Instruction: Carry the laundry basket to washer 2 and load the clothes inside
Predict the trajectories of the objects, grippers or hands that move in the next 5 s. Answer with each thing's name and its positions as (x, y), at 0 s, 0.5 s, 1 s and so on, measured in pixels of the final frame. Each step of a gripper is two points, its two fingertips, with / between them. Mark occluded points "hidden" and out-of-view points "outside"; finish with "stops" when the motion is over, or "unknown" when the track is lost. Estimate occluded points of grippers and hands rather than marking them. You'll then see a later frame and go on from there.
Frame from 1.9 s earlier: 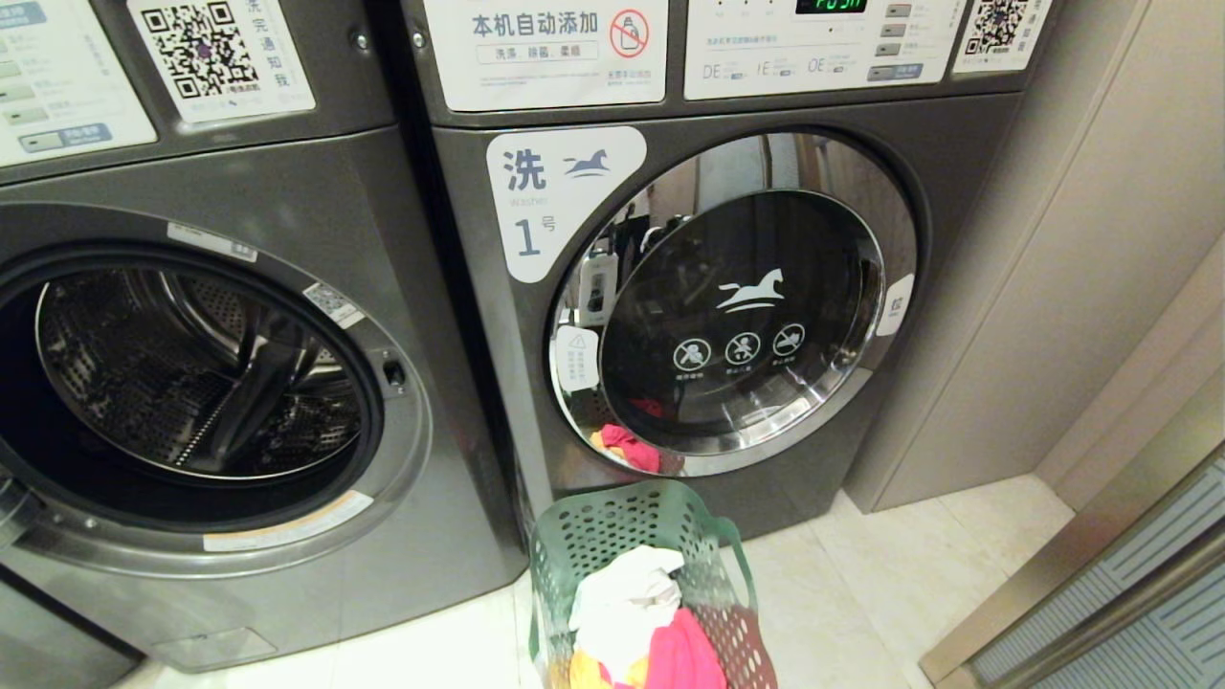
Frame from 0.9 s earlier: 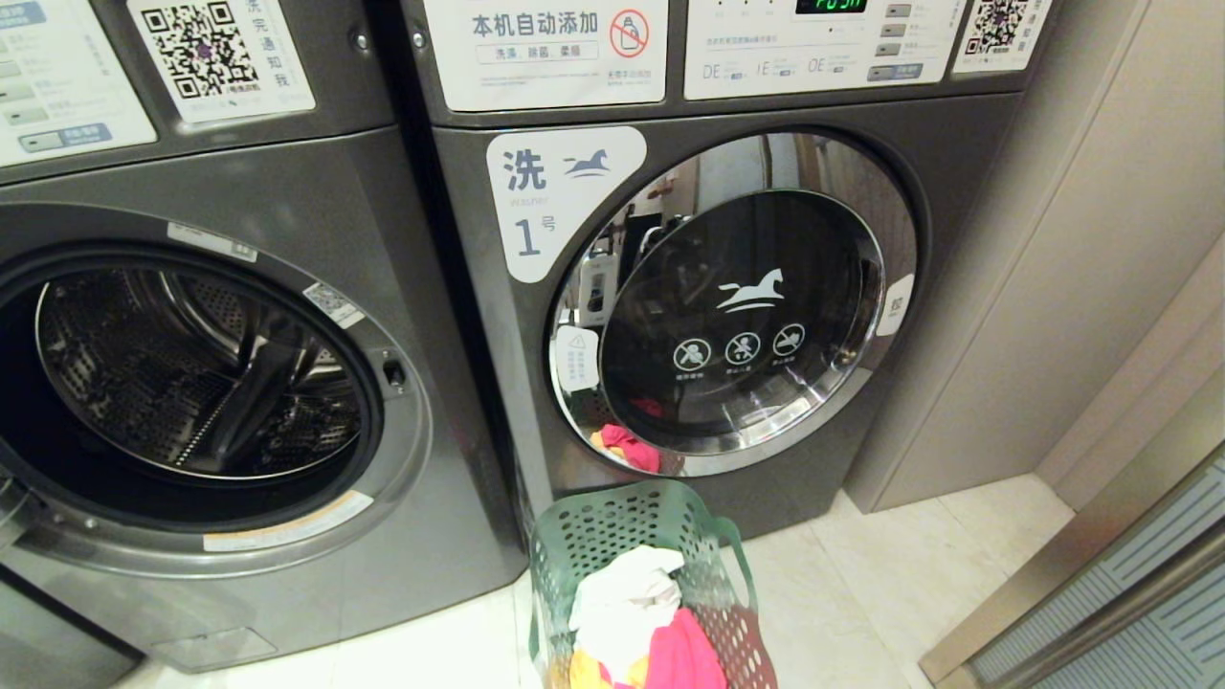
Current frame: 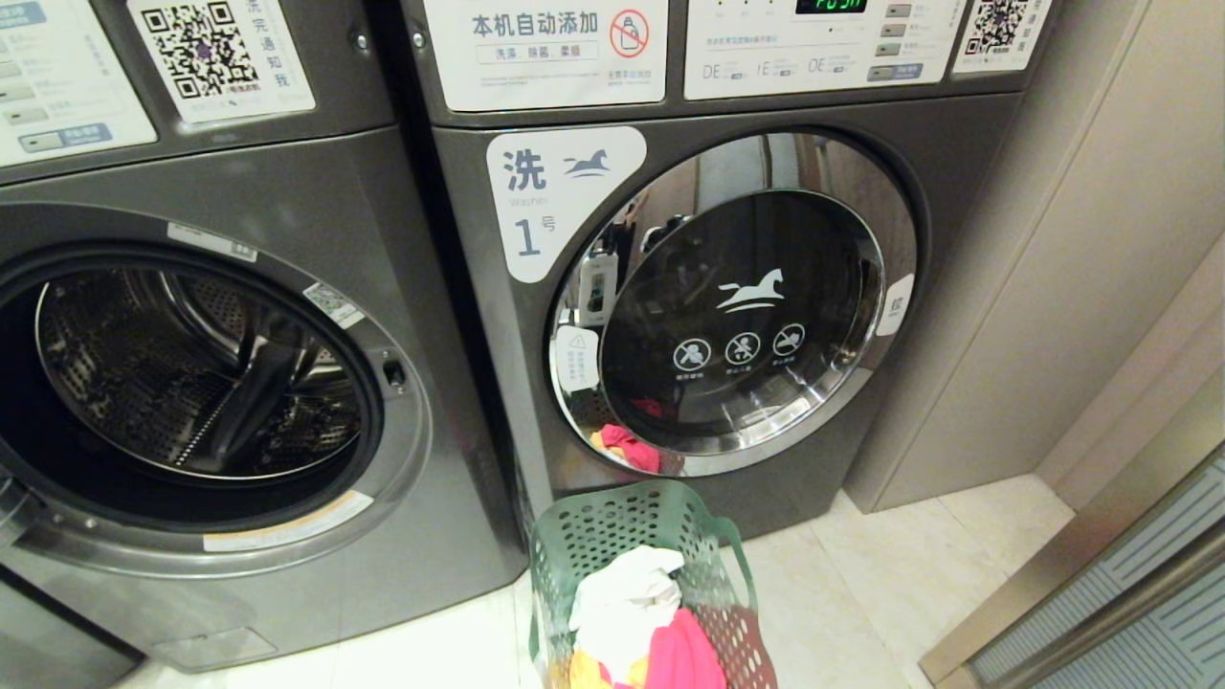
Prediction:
yellow shirt: (609, 676) (609, 676) (609, 676) (609, 676) (611, 676) (635, 676) (703, 677) (771, 677) (822, 677) (846, 677) hidden
pink shirt: (681, 656) (681, 656) (681, 656) (681, 656) (684, 656) (705, 656) (765, 656) (825, 656) (869, 656) (890, 656) (937, 671)
white garment: (626, 605) (626, 605) (626, 605) (626, 605) (628, 605) (648, 605) (703, 604) (758, 603) (801, 600) (820, 600) (887, 625)

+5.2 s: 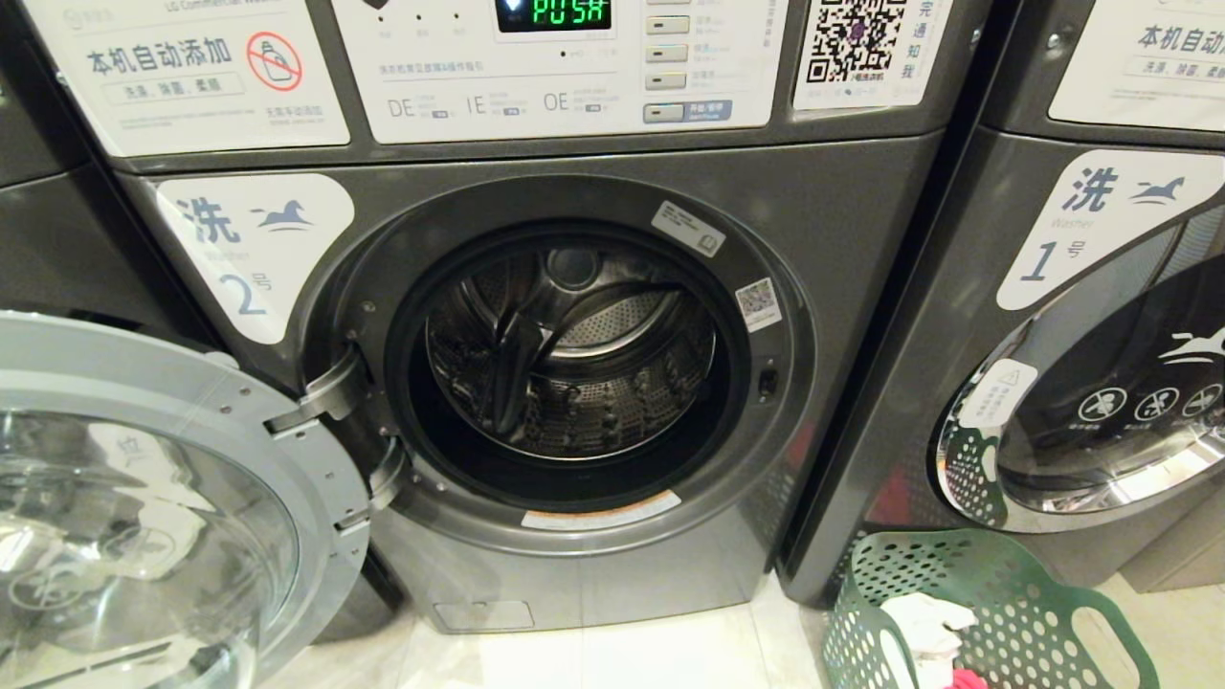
pink shirt: (965, 679) (968, 681) (977, 672) (987, 663) (997, 653) (1007, 647) stops
white garment: (926, 639) (930, 641) (936, 622) (942, 601) (949, 582) (959, 568) stops
robot's right gripper: outside outside outside outside outside outside outside outside outside (1043, 684)/outside (981, 681)/outside

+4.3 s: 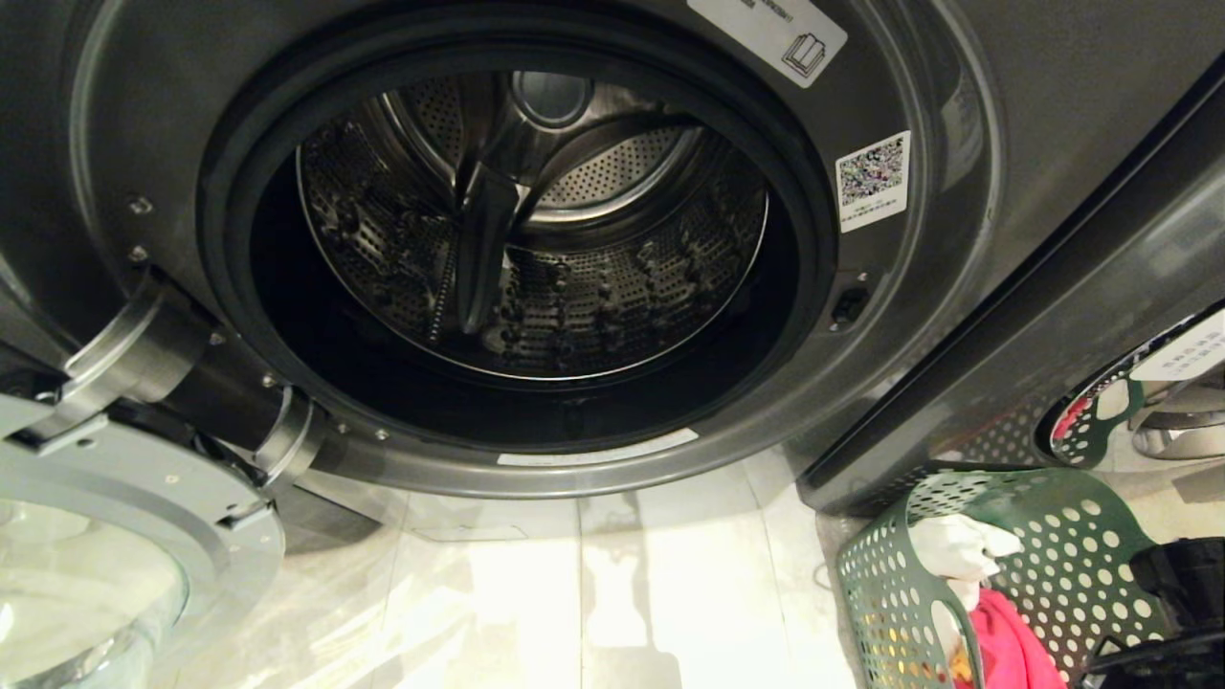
yellow shirt: (944, 668) (944, 668) (944, 668) (944, 668) (944, 668) (950, 668) (961, 674) (994, 650) (1027, 626) (1080, 595) (1103, 609)
pink shirt: (1007, 647) (1005, 647) (1004, 647) (1002, 646) (997, 643) (993, 643) (993, 647) (1019, 631) (1045, 615) (1074, 580) (1075, 592)
white garment: (959, 568) (959, 568) (959, 568) (959, 568) (959, 568) (959, 569) (959, 570) (982, 561) (1005, 552) (1047, 523) (1054, 524)
robot's right gripper: outside (1006, 683)/outside (951, 683)/outside outside (889, 681)/outside (900, 686)/outside outside outside (1037, 687)/outside (1132, 543)/(1151, 547) outside

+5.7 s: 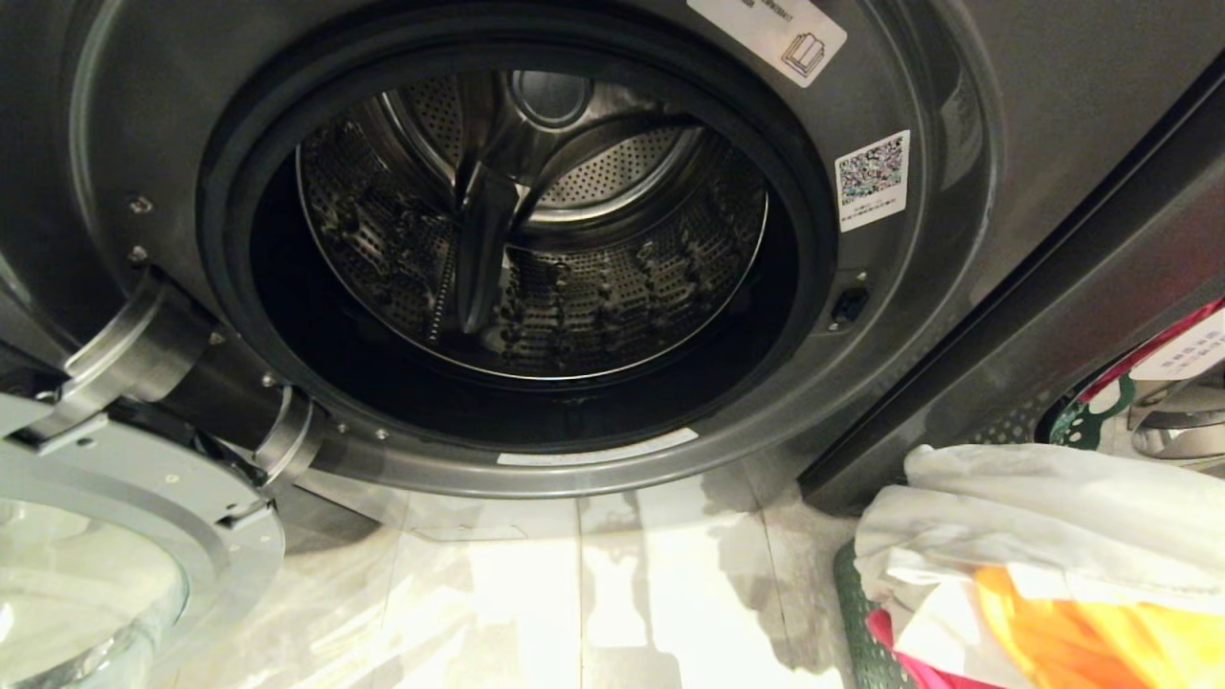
yellow shirt: (1110, 653) (1052, 648) (927, 605) (770, 587) (670, 535) (628, 470) (615, 438) (609, 410) stops
pink shirt: (1062, 641) (1011, 593) (932, 539) (799, 527) (673, 496) (614, 457) (605, 453) (605, 457) (605, 457) (608, 452) (616, 433)
white garment: (1039, 551) (945, 539) (822, 519) (691, 520) (594, 492) (549, 448) (537, 457) (532, 483) stops
robot's right gripper: outside (1210, 597)/(1199, 557) (961, 523)/(964, 489) (762, 507)/(772, 477) (644, 427)/(660, 407) (601, 370)/(618, 358) (605, 289)/(618, 284) (599, 226)/(607, 224) (609, 185)/(617, 182) (579, 214)/(587, 211) (551, 234)/(560, 230)

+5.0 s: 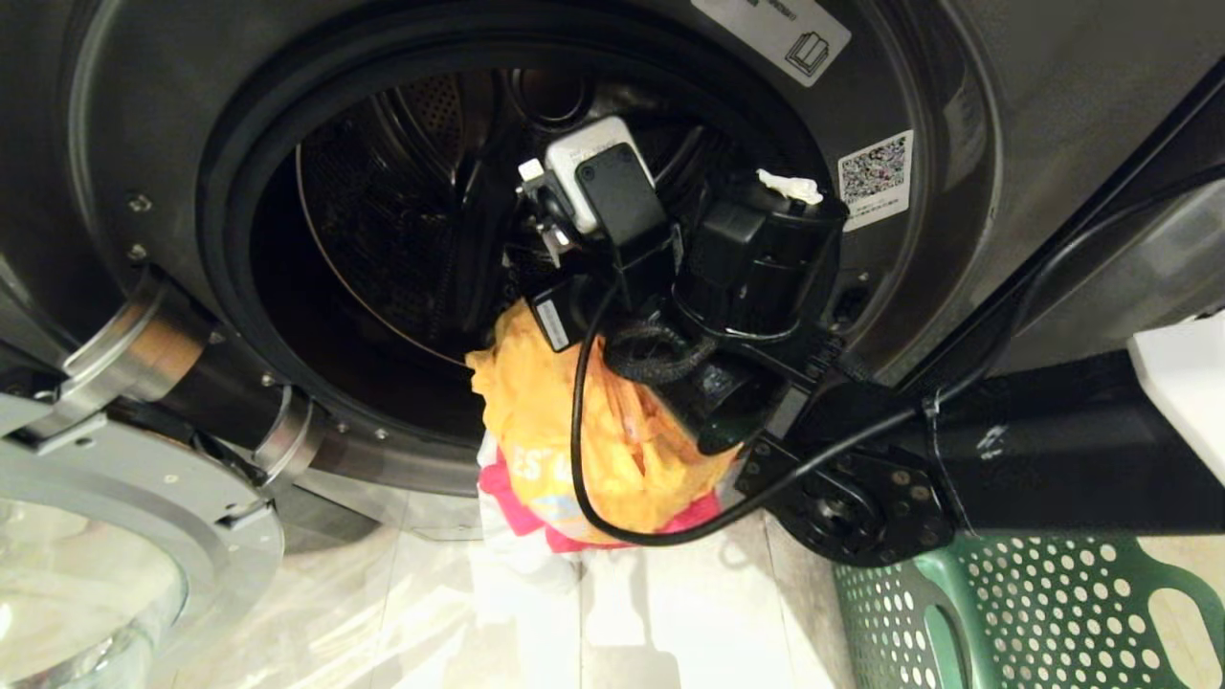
pink shirt: (616, 433) (616, 433) (616, 433) (620, 429) (626, 420) stops
robot's right gripper: (551, 234)/(560, 230) (594, 268)/(602, 264) (618, 254)/(625, 251) (645, 271)/(652, 267) (655, 271)/(691, 252) (599, 305)/(679, 257) (611, 438)/(713, 352) (675, 557)/(772, 460) (680, 618)/(749, 535) (686, 603)/(689, 599) (653, 542)/(656, 540)

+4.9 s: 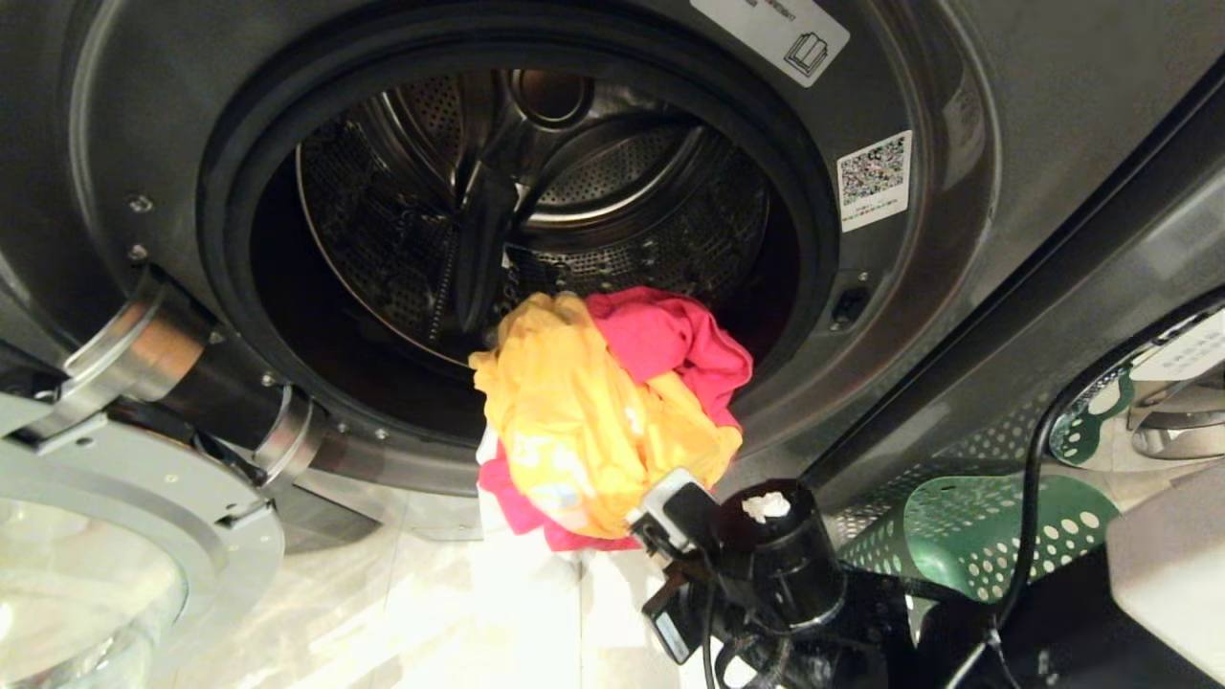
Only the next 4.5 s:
yellow shirt: (603, 415) (584, 396) (579, 330) (580, 320) stops
pink shirt: (630, 411) (619, 411) (600, 437) (598, 436) stops
robot's right gripper: (655, 556)/(658, 553) (637, 458)/(640, 457) (609, 366)/(612, 364) (625, 301)/(628, 300) (611, 330)/(614, 328) (732, 419)/(736, 417) (1019, 440)/(1025, 439) (1200, 593)/(1206, 593) outside outside

